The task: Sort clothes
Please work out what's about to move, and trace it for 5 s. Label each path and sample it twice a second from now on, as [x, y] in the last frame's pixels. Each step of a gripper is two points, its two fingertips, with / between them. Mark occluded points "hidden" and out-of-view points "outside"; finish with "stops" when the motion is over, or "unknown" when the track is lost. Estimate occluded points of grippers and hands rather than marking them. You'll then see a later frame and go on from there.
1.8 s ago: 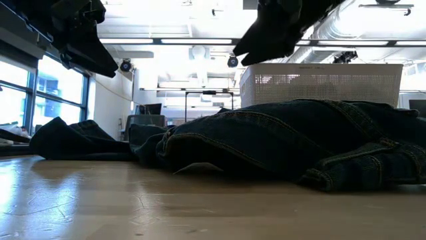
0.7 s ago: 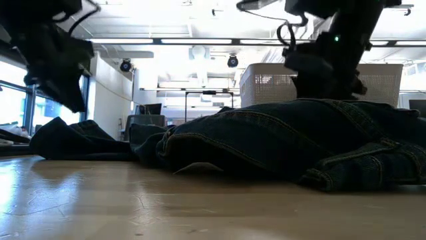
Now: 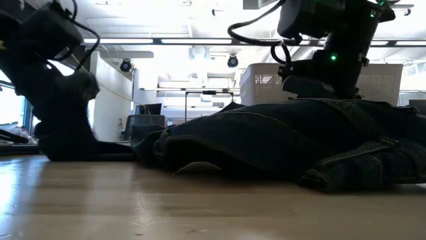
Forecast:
dark blue jeans: [265, 144] [196, 143] [186, 139] [160, 145] [204, 152] [248, 159] [266, 163] [252, 149] [257, 131] [279, 115] [302, 100]
robot's left gripper: [88, 150]/[93, 145] [128, 105]/[128, 104] [130, 83]/[130, 82] [51, 115]/[51, 114] [52, 163]/[56, 162] [98, 148]/[98, 147] [101, 156]/[101, 156] [166, 121]/[166, 121] outside outside outside
robot's right gripper: [299, 168]/[318, 164] [238, 132]/[258, 144] [199, 45]/[210, 79] [214, 44]/[223, 74] [214, 47]/[224, 76] [256, 87]/[273, 109] [348, 163]/[381, 161] [268, 171]/[296, 180] [229, 69]/[249, 97] outside outside

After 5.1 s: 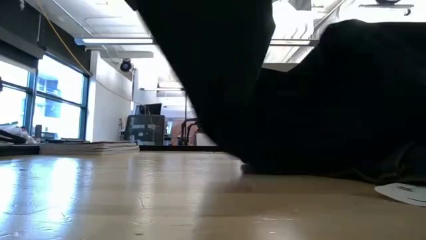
dark blue jeans: [306, 97] [297, 109] [285, 127] [285, 133] [268, 93] [255, 42] [303, 57] [310, 85] [310, 85] [314, 92] [324, 104]
robot's left gripper: outside [191, 73]/[191, 73] [133, 114]/[133, 114] [197, 151]/[197, 151] [246, 95]/[246, 95] outside outside [259, 52]/[259, 52] [216, 27]/[218, 24] outside outside
robot's right gripper: outside [417, 57]/outside outside [279, 166]/[298, 177] [239, 110]/[253, 124] outside outside [328, 81]/[341, 78] [297, 27]/[308, 30] [260, 86]/[270, 89] [285, 135]/[296, 136]

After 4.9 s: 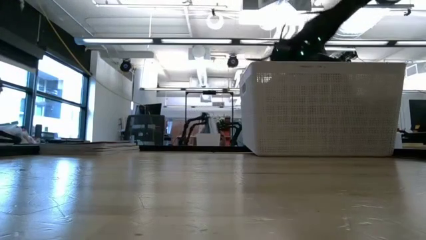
dark blue jeans: [324, 104] [327, 103] [328, 103] [333, 106] [337, 107] [341, 108] [343, 109] stops
white perforated basket: [323, 109] [326, 107] [327, 107] [334, 103] [338, 102] [341, 102] [344, 101] stops
robot's right gripper: [285, 131]/[296, 131] [270, 71]/[278, 76] [302, 85]/[313, 84] [312, 139]/[323, 138] [301, 81]/[311, 83] [286, 99]/[297, 99] [295, 123]/[307, 123] [279, 37]/[287, 44] [307, 138]/[319, 140] [281, 59]/[289, 67] [308, 130]/[320, 129]

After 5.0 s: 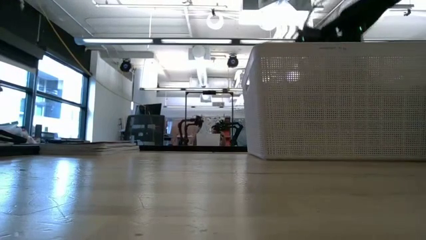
dark blue jeans: [346, 109] [347, 107] [347, 107] [349, 108] [349, 109] [349, 110] [345, 111] [340, 111] [334, 112] [342, 111] [343, 111]
white perforated basket: [347, 101] [349, 97] [349, 97] [350, 98] [350, 99] [350, 99] [345, 101] [339, 102] [333, 104] [341, 102] [342, 102]
robot's left gripper: outside outside outside outside outside outside outside [123, 10]/[124, 11] [124, 25]/[125, 26] [114, 14]/[116, 14] outside
robot's right gripper: [308, 130]/[320, 129] [295, 97]/[306, 100] [254, 73]/[264, 79] [271, 142]/[281, 138] [283, 72]/[293, 73] [315, 106]/[322, 107] [314, 133]/[321, 134] [287, 72]/[293, 73] [300, 123]/[306, 121] [309, 118]/[314, 115] [289, 47]/[293, 48]

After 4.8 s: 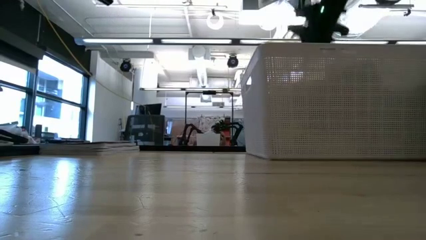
dark blue jeans: [346, 111] [339, 112] [332, 114] stops
white perforated basket: [345, 101] [338, 104] [330, 106] stops
robot's left gripper: [111, 5]/[113, 4] [112, 3]/outside [104, 20]/[105, 17] [103, 18]/[103, 15] [82, 11]/[81, 6] [76, 18]/[74, 13] [79, 17]/[77, 12] [95, 18]/[93, 13] [107, 31]/[107, 30] [108, 50]/[108, 50] [110, 58]/[110, 58]
robot's right gripper: [303, 73]/[308, 72] outside/[279, 3] [308, 121]/[313, 120] [317, 135]/[321, 133] [306, 43]/[305, 48] [323, 18]/[323, 18] [328, 37]/[328, 37] [327, 39]/[327, 39] [332, 32]/[332, 32] [342, 17]/[342, 17] [336, 36]/[336, 36]

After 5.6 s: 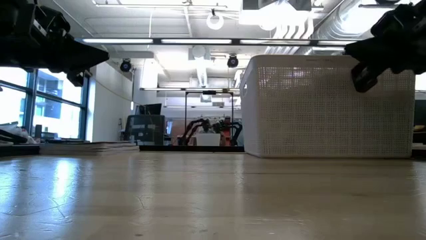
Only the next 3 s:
robot's right gripper: [346, 64]/[346, 64] [337, 80]/[337, 80] [337, 82]/[337, 82] [342, 68]/[342, 68] stops

